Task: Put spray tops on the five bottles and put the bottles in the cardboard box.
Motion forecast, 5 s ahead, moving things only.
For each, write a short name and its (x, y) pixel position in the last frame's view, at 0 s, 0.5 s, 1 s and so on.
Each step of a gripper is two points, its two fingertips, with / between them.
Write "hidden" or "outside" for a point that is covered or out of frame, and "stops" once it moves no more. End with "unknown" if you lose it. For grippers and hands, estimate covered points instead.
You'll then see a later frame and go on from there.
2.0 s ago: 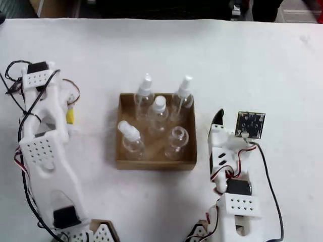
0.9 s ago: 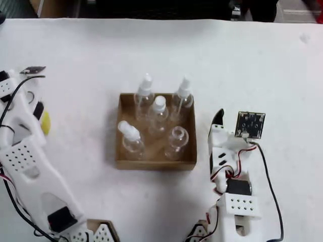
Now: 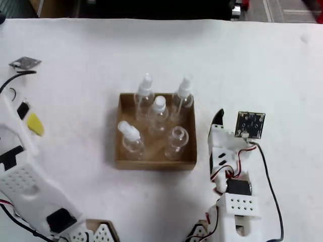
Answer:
white spray top with dip tube: hidden (34, 143) (36, 144) (38, 148) (38, 148) (36, 147) hidden hidden hidden (106, 59) (165, 69)
left gripper: (42, 136)/(24, 138) (46, 140)/(23, 143) (48, 142)/(24, 145) (50, 147)/(26, 149) (53, 150)/(29, 151) (42, 146)/(29, 147) (34, 136)/(23, 136) (52, 103)/(35, 103) (71, 69)/(47, 70) (122, 52)/(96, 49) (179, 69)/(157, 61)
right gripper: (223, 108)/(247, 112) (223, 108)/(247, 112) (223, 108)/(247, 112) (223, 108)/(247, 112) (223, 108)/(247, 112) (223, 108)/(247, 112) (223, 108)/(247, 112) (224, 109)/(249, 112) (226, 109)/(251, 112) (228, 108)/(253, 111) (230, 106)/(254, 110)

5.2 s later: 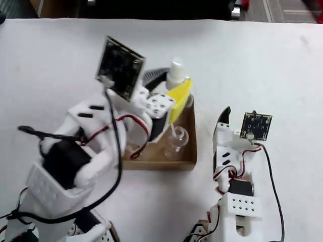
white spray top with dip tube: (177, 78) (185, 86) (186, 84) (187, 87) (185, 97) (186, 109) (177, 116) (180, 119) (176, 117) (174, 121) (177, 125)
left gripper: (191, 78)/(170, 69) (198, 85)/(180, 76) (200, 83)/(182, 74) (199, 85)/(182, 77) (196, 97)/(179, 89) (197, 110)/(179, 101) (190, 117)/(174, 106) (192, 119)/(177, 108) (188, 117)/(173, 108) (186, 121)/(170, 113) (187, 126)/(172, 118)

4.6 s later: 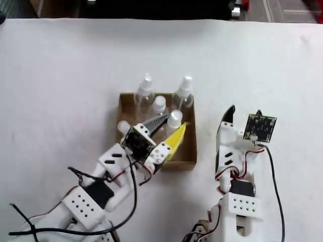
white spray top with dip tube: (174, 123) (177, 126) (177, 127) (177, 128) (176, 126) (176, 127) (176, 129) (173, 136) hidden hidden hidden
clear plastic bottle: (172, 143) (173, 144) (173, 144) (173, 144) (173, 143) (173, 143) (173, 143) (171, 145) (168, 142) (168, 139) (169, 137)
left gripper: (186, 123)/(170, 114) (188, 127)/(173, 118) (191, 131)/(172, 122) (194, 131)/(173, 122) (191, 123)/(170, 112) (186, 109)/(165, 98) (183, 104)/(165, 93) (183, 110)/(164, 99) (185, 116)/(166, 105) (150, 117)/(132, 111) (89, 116)/(72, 118)
right gripper: (234, 105)/(259, 109) (234, 105)/(259, 109) (234, 105)/(259, 109) (234, 105)/(259, 109) (234, 105)/(259, 109) (234, 105)/(259, 109) (234, 105)/(259, 109) (234, 105)/(259, 109) (234, 105)/(259, 109) (229, 105)/(253, 106) (221, 106)/(244, 100)

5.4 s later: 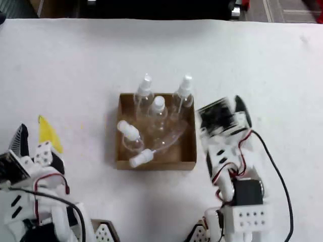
white spray top with dip tube: (144, 157) (144, 157) (144, 157) (144, 157) (143, 158) (143, 158) (144, 156) (150, 148) (156, 139) (163, 135) (167, 129)
clear plastic bottle: (170, 136) (170, 136) (170, 136) (170, 136) (170, 136) (170, 136) (171, 135) (173, 131) (176, 128) (177, 127) (178, 124)
cardboard box: (156, 132) (156, 132) (156, 132) (156, 132) (156, 132) (156, 132) (157, 131) (161, 130) (165, 128) (167, 128) (169, 128)
clear bottle with white spray top: (132, 142) (132, 142) (132, 142) (132, 141) (132, 141) (132, 141) (133, 140) (137, 135) (143, 131) (147, 131) (151, 132)
clear bottle with white spray top: (157, 117) (157, 117) (157, 117) (157, 117) (157, 117) (157, 117) (157, 116) (160, 113) (162, 109) (164, 109) (165, 107)
clear bottle with white spray top: (182, 101) (182, 101) (182, 101) (182, 101) (182, 101) (182, 101) (182, 99) (184, 94) (185, 90) stops
left gripper: (40, 115)/(23, 124) (42, 115)/(27, 124) (45, 115)/(30, 124) stops
right gripper: (214, 106)/(237, 95) (186, 134)/(200, 119) (157, 162)/(163, 143) (143, 173)/(145, 154) (137, 172)/(139, 156) (131, 171)/(133, 158) (131, 167)/(134, 156) (137, 156)/(142, 146) (146, 147)/(152, 138) (152, 142)/(158, 133) (166, 132)/(170, 127)

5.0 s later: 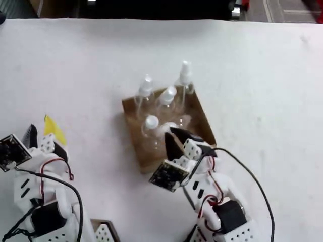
white spray top with dip tube: (167, 129) (162, 139) (156, 150) (153, 156) stops
right gripper: (166, 132)/(170, 127) (177, 134)/(183, 125) (189, 136)/(196, 122) (193, 136)/(201, 119) (186, 135)/(193, 114) (182, 136)/(186, 117) (179, 137)/(178, 119) (179, 137)/(174, 119) (181, 137)/(173, 120) stops

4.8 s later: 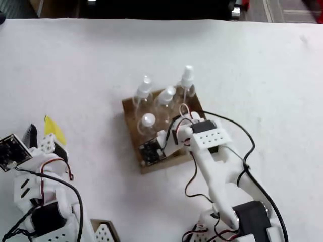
white spray top with dip tube: (153, 156) (153, 155) (153, 156) (153, 159) (152, 162) (146, 163) (136, 163) stops
right gripper: (182, 138)/(172, 122) (179, 135)/(171, 120) (182, 137)/(174, 124) (187, 137)/(179, 125) (192, 138)/(185, 126) (199, 137)/(193, 126) (209, 143)/(204, 129) (212, 148)/(209, 129) (207, 139)/(201, 119) (199, 139)/(188, 120) (194, 139)/(181, 124)

